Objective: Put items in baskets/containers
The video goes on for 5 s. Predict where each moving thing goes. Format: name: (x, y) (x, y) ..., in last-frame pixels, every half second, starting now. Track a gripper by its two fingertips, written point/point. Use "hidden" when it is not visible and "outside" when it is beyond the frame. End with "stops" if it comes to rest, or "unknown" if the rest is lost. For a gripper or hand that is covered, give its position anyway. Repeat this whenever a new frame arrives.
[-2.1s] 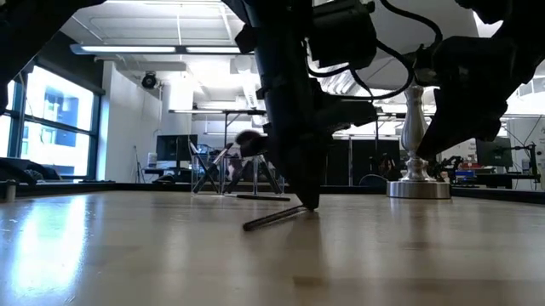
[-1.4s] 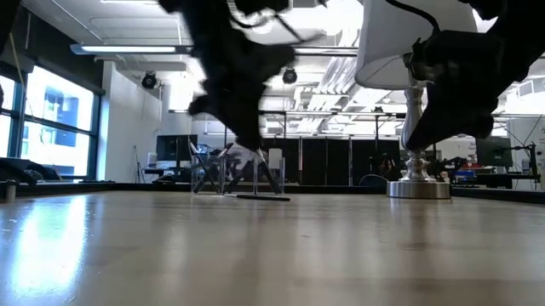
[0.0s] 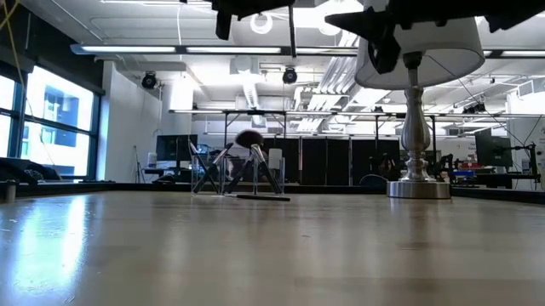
slim black makeup brush: (291, 19) (288, 22) (284, 26) (283, 37) (285, 52) (286, 68) (274, 97) (258, 129) (245, 155) (238, 157) (232, 162)
robot's left gripper: outside outside outside outside (294, 5)/outside (241, 21)/(248, 11) (174, 67)/(174, 57) (159, 82)/(157, 70) (156, 86)/(155, 75) stops
robot's right gripper: outside/(325, 16) outside/(283, 4) outside/(282, 19) (279, 12)/(279, 15) (280, 17)/(280, 20) (284, 40)/(284, 42) (236, 59)/(237, 60) (226, 96)/(227, 96) (238, 124)/(239, 124) (235, 126)/(239, 126) (233, 114)/(240, 115)

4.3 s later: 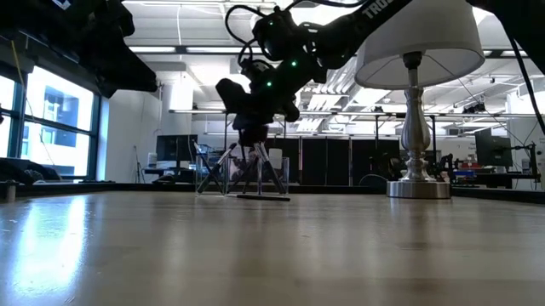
slim black makeup brush: (243, 155) (232, 162) stops
black fine-tipped makeup brush: (257, 197) (257, 197) (257, 197) (257, 197) (257, 197) (257, 197) (257, 197) (255, 198) (243, 200) (228, 203) (228, 203)
robot's left gripper: (157, 87)/(156, 76) (157, 87)/(156, 76) (157, 88)/(156, 78) (158, 90)/(158, 81) (159, 88)/(160, 79) (159, 89)/(162, 82) (159, 90)/(162, 82) (157, 93)/(160, 86) (152, 161)/(152, 160) (166, 200)/(164, 200) (175, 196)/(169, 196)
robot's right gripper: (236, 126)/(238, 126) (234, 125)/(240, 126) (239, 94)/(245, 96) (280, 155)/(286, 156) (311, 192)/(318, 192) (296, 207)/(304, 205) (289, 206)/(295, 204) (287, 221)/(287, 221) (279, 227)/(280, 227) (277, 235)/(277, 235) (276, 233)/(276, 233)

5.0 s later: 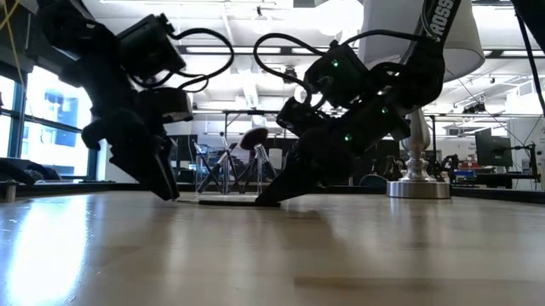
black fine-tipped makeup brush: (228, 203) (228, 203) (233, 203) (260, 201) (271, 198) stops
robot's left gripper: (175, 196)/(169, 196) (176, 210)/(168, 213) (165, 215)/(165, 215) (164, 216)/(164, 216) (210, 183)/(210, 183) (210, 182)/(210, 182) (210, 182)/(210, 182) (210, 182)/(210, 182) (209, 182)/(209, 182) (212, 181)/(212, 181) (215, 179)/(215, 179)
robot's right gripper: (276, 233)/(276, 233) (275, 233)/(275, 232) (273, 230)/(273, 230) (292, 198)/(291, 196) (303, 208)/(298, 202) (318, 205)/(317, 203) (315, 198)/(315, 198) (324, 193)/(326, 193) (309, 209)/(318, 206) (306, 205)/(314, 200) (303, 220)/(304, 219)

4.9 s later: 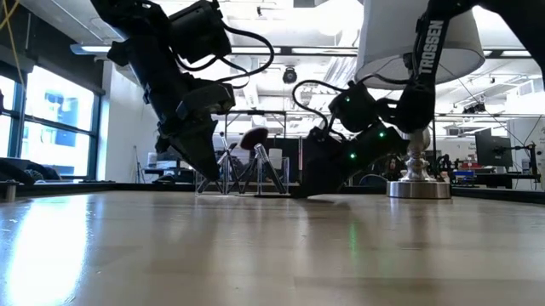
black fine-tipped makeup brush: (272, 196) (266, 197) (249, 202) (240, 207) (231, 207) (222, 208) (221, 209) (220, 209) (220, 208) (221, 208) (228, 206)
robot's left gripper: (215, 179)/(215, 179) (213, 180)/(213, 180) (153, 199)/(153, 199) (121, 205)/(121, 205) (143, 187)/(143, 187) (154, 196)/(146, 199) (167, 201)/(156, 205) (165, 215)/(153, 217) (148, 227)/(147, 227) (148, 228)/(148, 228) (168, 223)/(168, 223)
robot's right gripper: (303, 220)/(306, 217) (299, 224)/(299, 224) (287, 229)/(288, 229) (278, 224)/(279, 224) (262, 209)/(262, 209) (259, 208)/(260, 208) (259, 210)/(259, 210) (259, 209)/(259, 209) (258, 207)/(258, 206) (285, 183)/(285, 183) (315, 170)/(317, 168)

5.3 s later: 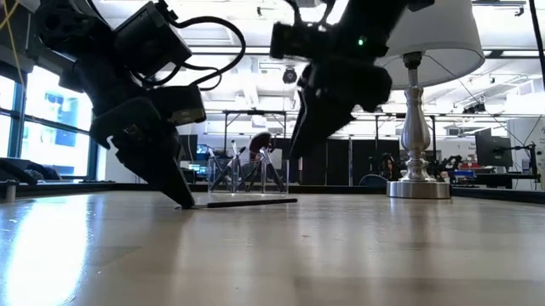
black fine-tipped makeup brush: (237, 204) (252, 204) (260, 205) (265, 205) (285, 205) (316, 192) (332, 113) (309, 15) (306, 4) stops
robot's left gripper: (179, 217)/(179, 217) (188, 227)/(188, 227) (198, 219)/(198, 219) (206, 213)/(206, 213) (213, 203)/(211, 201) (208, 143)/(206, 138) (222, 91)/(222, 79) outside outside outside outside
robot's right gripper: (298, 157)/(296, 150) (285, 204)/(282, 192) (293, 216)/(291, 212) (309, 220)/(309, 220) (310, 214)/(310, 214) (343, 209)/(343, 209) (334, 113)/(334, 114) (304, 7)/(305, 8) outside stops

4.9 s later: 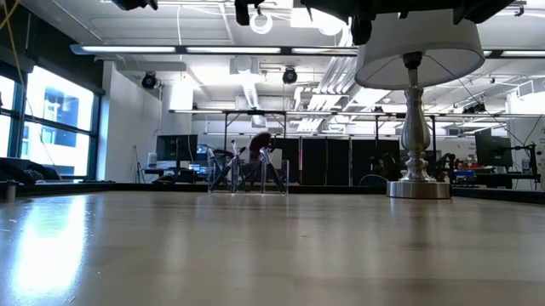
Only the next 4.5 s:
black fine-tipped makeup brush: (307, 3) (308, 3) (308, 4) (308, 4) (307, 4) (308, 5) (308, 5) (306, 8) (290, 31) (248, 60)
robot's left gripper: outside outside (298, 1)/outside outside outside outside outside outside (298, 7)/(299, 6) (263, 52)/(263, 51)
robot's right gripper: outside outside outside outside outside outside outside outside (304, 23)/(306, 32) (324, 84)/(329, 93)

